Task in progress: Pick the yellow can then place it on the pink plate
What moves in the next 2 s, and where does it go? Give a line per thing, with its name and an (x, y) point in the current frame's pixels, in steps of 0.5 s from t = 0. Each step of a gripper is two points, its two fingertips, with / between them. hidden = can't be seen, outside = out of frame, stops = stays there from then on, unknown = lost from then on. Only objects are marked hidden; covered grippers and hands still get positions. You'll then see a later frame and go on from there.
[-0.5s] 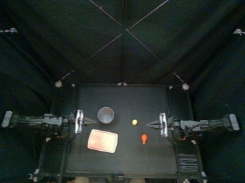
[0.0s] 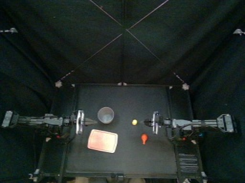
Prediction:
right gripper: (140, 123)/(140, 122) (138, 118)/(139, 113) (136, 123)/(140, 113) (135, 124)/(138, 117) (134, 125)/(136, 119)

